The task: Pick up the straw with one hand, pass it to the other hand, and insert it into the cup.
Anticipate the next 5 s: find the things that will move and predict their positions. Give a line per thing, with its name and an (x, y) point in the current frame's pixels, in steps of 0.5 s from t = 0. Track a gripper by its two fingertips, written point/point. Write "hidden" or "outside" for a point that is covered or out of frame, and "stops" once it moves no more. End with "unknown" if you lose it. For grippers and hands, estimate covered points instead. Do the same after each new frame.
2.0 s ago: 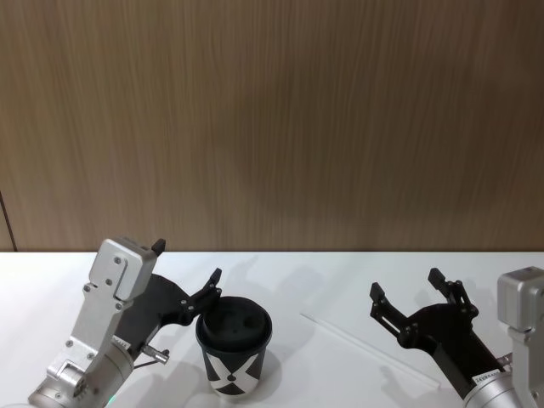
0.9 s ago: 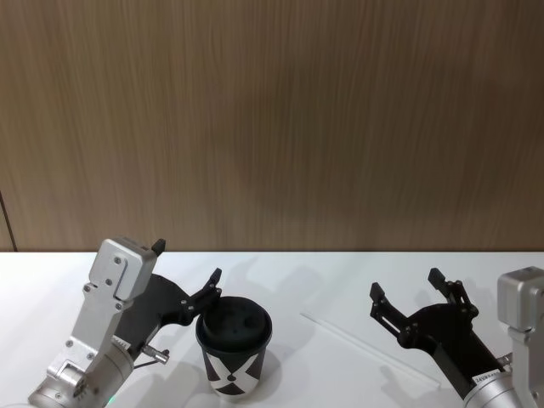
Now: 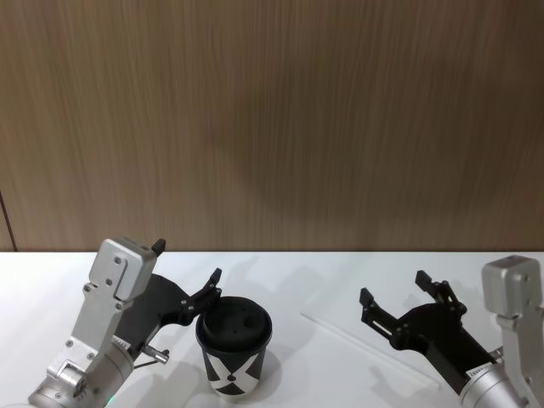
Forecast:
robot's right gripper: (365, 292)/(419, 274) (360, 295)/(408, 271) (379, 304)/(425, 278) (392, 328)/(430, 298) (410, 348)/(444, 317) (419, 359)/(452, 327) (419, 370)/(450, 336) (414, 378)/(444, 343) (410, 380)/(437, 348) (415, 373)/(429, 357) (423, 370)/(426, 367)

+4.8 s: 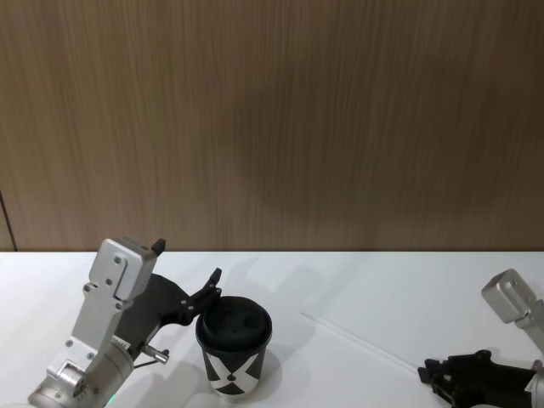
white translucent straw: (371, 349) (375, 342) (377, 304) (377, 248) (361, 219) (336, 207) (310, 197) (281, 203) (253, 208) (235, 211) (233, 209)
robot's left gripper: (162, 241)/(217, 270) (162, 241)/(217, 270) (162, 241)/(217, 270) (162, 241)/(217, 270) (162, 241)/(217, 270) (162, 241)/(217, 270) (162, 241)/(216, 270) (162, 241)/(216, 270) (162, 241)/(216, 270) (162, 241)/(216, 270) (164, 230)/(219, 258)
robot's right gripper: (421, 371)/(427, 364) (423, 370)/(424, 369) (422, 341)/(423, 340) (423, 290)/(424, 289) (414, 263)/(416, 263) (391, 263)/(392, 262) (361, 279)/(361, 277) (327, 286)/(327, 284) (302, 280)/(303, 278) (296, 276)/(297, 275) (294, 275)/(295, 273)

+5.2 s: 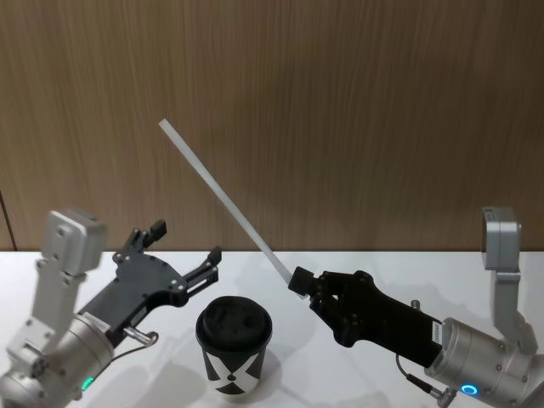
robot's left gripper: (163, 221)/(217, 248) (144, 200)/(193, 225) (132, 185)/(172, 208) (136, 177)/(167, 195) (165, 177)/(190, 192) (191, 177)/(217, 190) (210, 178)/(235, 190) (221, 175)/(243, 185) (231, 176)/(241, 181) (232, 178)/(234, 179) (232, 178)/(233, 178)

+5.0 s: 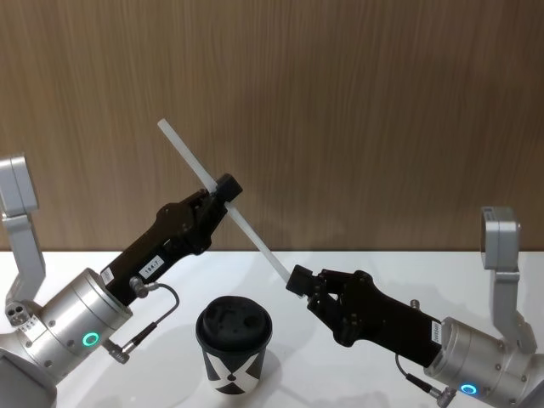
white translucent straw: (231, 208) (229, 208) (226, 209) (225, 216) (228, 224) (230, 231) (231, 236) (232, 240) (235, 245) (239, 250) (244, 261)
robot's left gripper: (232, 178)/(233, 178) (231, 178)/(232, 179) (230, 181)/(231, 182) (233, 191)/(235, 192) (236, 201)/(238, 202) (240, 208)/(242, 210) (240, 214)/(241, 215) (241, 218)/(243, 219) (244, 222)/(246, 223) (249, 227)/(250, 228) (252, 235)/(256, 238)
robot's right gripper: (292, 275)/(294, 271) (283, 282)/(294, 261) (279, 292)/(299, 254) stops

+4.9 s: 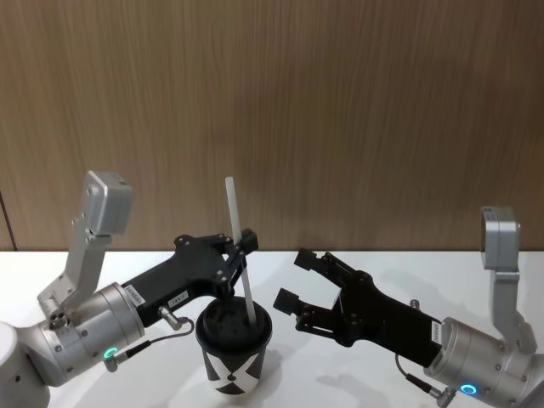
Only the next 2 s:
white translucent straw: (241, 255) (254, 287) (259, 299) stops
robot's left gripper: (252, 234)/(254, 235) (248, 234)/(266, 248) (234, 229)/(272, 258) (219, 234)/(261, 267) (213, 239)/(255, 274)
robot's right gripper: (279, 293)/(300, 253) (279, 293)/(300, 253) (278, 294)/(299, 253) (288, 294)/(314, 255) (308, 303)/(337, 265)

